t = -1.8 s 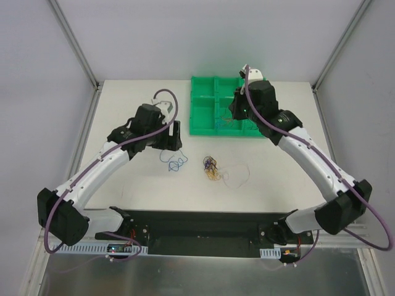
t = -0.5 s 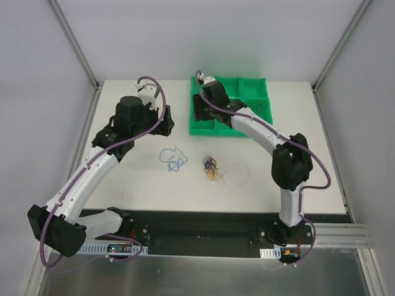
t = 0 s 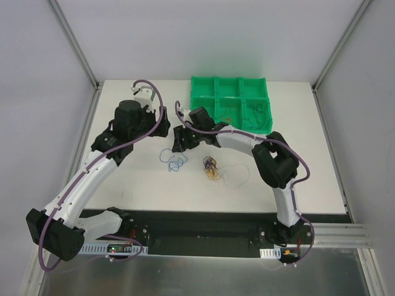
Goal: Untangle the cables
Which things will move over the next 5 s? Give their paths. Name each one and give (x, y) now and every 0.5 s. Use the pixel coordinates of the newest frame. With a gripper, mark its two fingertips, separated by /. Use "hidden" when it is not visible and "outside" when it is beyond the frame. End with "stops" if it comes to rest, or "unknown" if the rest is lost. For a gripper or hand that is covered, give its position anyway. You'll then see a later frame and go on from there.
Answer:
long blue cable: (174, 160) (174, 160) (176, 160) (200, 146) (199, 131) (201, 117) (203, 119) (203, 120) (204, 120) (204, 120) hidden
robot's left gripper: (150, 120)/(169, 124) (148, 119)/(167, 122) (147, 118)/(166, 121) (176, 121)/(190, 130) (173, 124)/(188, 134) (162, 119)/(180, 127) (163, 119)/(181, 127) (164, 120)/(182, 128) (174, 125)/(190, 133) (205, 159)/(217, 165) (205, 162)/(217, 167)
robot's right gripper: (173, 150)/(181, 147) (174, 149)/(179, 147) (182, 154)/(182, 154) (200, 126)/(200, 126) (205, 112)/(205, 112) (207, 87)/(207, 87) (206, 102)/(206, 102) (208, 116)/(209, 115) (213, 119)/(225, 117) (244, 167)/(257, 167) (243, 168)/(252, 168)

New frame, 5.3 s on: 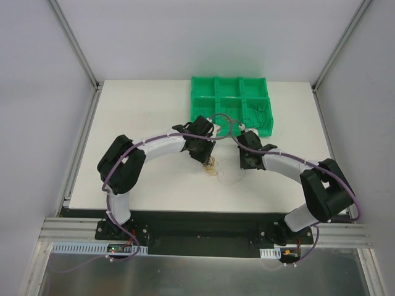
white cable: (229, 173) (236, 150) (248, 150) (232, 156) (216, 163) (209, 160) (207, 147) (202, 133) (194, 121) (187, 109) (180, 93)
yellow cable: (210, 166) (195, 148) (182, 146) (192, 152) (203, 158) (206, 161) (205, 161) (204, 163) (200, 171) (196, 178) (190, 168)
dark purple cable: (207, 160) hidden hidden hidden (195, 157) (195, 156) (193, 156) (192, 158) (190, 169) (189, 179) (185, 170)
robot's left gripper: (204, 162)/(208, 163) (184, 140)/(185, 140) (171, 135)/(172, 135) (169, 129)/(189, 140) (196, 138)/(207, 154) (204, 151)/(205, 152) (207, 133)/(207, 134) (197, 112)/(198, 113) (174, 75)/(174, 76) (176, 65)/(176, 65) (175, 54)/(176, 55)
robot's right gripper: (245, 165)/(245, 165) (276, 148)/(276, 148) (289, 146)/(289, 146) (253, 141)/(253, 141) (219, 154)/(219, 154) (211, 154)/(211, 154) (207, 145)/(210, 143) (204, 137)/(208, 136) (196, 152)/(206, 147) (185, 174)/(192, 161) (171, 139)/(182, 131)

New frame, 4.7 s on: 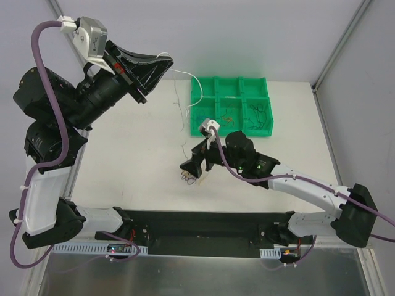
white cable: (184, 104) (176, 84) (164, 95) (161, 108) (193, 99) (220, 99) (227, 124) (235, 150) (235, 156) stops
yellow cable: (195, 176) (186, 160) (190, 158) (196, 158) stops
dark purple cable: (189, 177) (182, 164) (182, 160) stops
robot's left gripper: (171, 57)/(172, 58) (163, 42)/(164, 42) (107, 39)/(108, 39) (157, 75)/(158, 76) (162, 48)/(163, 49) (224, 60)/(224, 60) (253, 90)/(254, 90) (249, 130)/(250, 130) (233, 140)/(244, 142) (214, 120)/(226, 126) (194, 126)/(207, 134)
robot's right gripper: (180, 166)/(191, 151) (176, 144)/(180, 142) (208, 152)/(218, 151) (221, 151)/(238, 147) (239, 150)/(259, 147) (261, 147)/(282, 148) (272, 149)/(294, 151) (265, 150)/(288, 154) (261, 149)/(278, 157) (250, 142)/(266, 149) (245, 153)/(256, 164)

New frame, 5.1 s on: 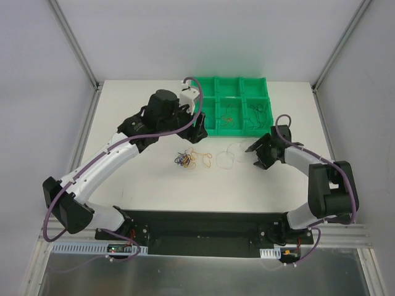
white cable: (233, 155) (233, 155) (245, 145) (256, 84) (255, 85) (253, 88) stops
robot's left gripper: (194, 125)/(207, 134) (194, 124)/(206, 133) (192, 121)/(205, 131) (190, 122)/(205, 131) (188, 121)/(204, 132) (187, 121)/(204, 132) (187, 121)/(204, 132) (188, 121)/(204, 131) (186, 127)/(198, 127) (187, 137)/(197, 132) (187, 136)/(197, 132)
robot's right gripper: (246, 151)/(254, 162) (250, 153)/(250, 153) (254, 141)/(254, 141) (277, 66)/(277, 66) (267, 64)/(267, 64) (257, 82)/(258, 82) (251, 90)/(260, 91) (241, 99)/(255, 101) (202, 159)/(212, 158) (200, 156)/(208, 156) (208, 157)/(208, 157)

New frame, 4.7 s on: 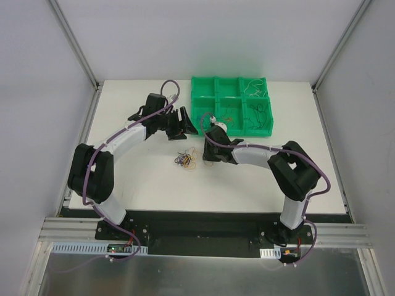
yellow cable: (196, 158) (196, 159) (197, 160) (197, 160) (196, 160) (196, 161) (221, 155) (254, 147) (279, 141) (285, 141) (289, 148)
robot's left gripper: (187, 136)/(198, 132) (187, 136)/(197, 132) (191, 135)/(200, 131) (192, 135)/(200, 131) (192, 136)/(200, 132) (194, 151)/(203, 149) (192, 160)/(200, 159) (187, 157)/(198, 156) (185, 153)/(197, 153) (176, 147)/(191, 146) (170, 144)/(184, 142)
robot's right gripper: (204, 156)/(208, 157) (214, 160)/(214, 160) (214, 158)/(224, 158) (205, 153)/(215, 154) (204, 156)/(209, 157) (219, 158)/(219, 158) (267, 130)/(267, 130) (328, 125)/(328, 125) (375, 130)/(375, 130) outside (384, 129)/(384, 129)

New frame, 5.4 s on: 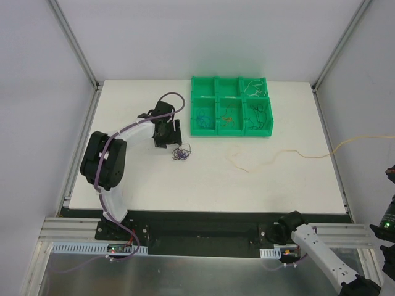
yellow cable: (309, 155) (304, 161) (282, 151) (261, 163) (248, 176) (247, 181) (241, 177) (242, 136) (238, 117) (232, 104) (227, 92)
robot's left gripper: (167, 146)/(180, 144) (158, 140)/(173, 137) (160, 126)/(177, 123) (163, 122)/(180, 120) (166, 122)/(183, 120) (168, 121)/(184, 119) (168, 121)/(184, 119) stops
robot's right gripper: outside (352, 119)/(352, 119) (343, 108)/(343, 108) (265, 137)/(265, 137) (254, 162)/(255, 163) (244, 164)/(262, 166) (251, 167)/(254, 167) (253, 137)/(253, 137) (263, 57)/(263, 57) (247, 72)/(247, 72) (235, 92)/(235, 92)

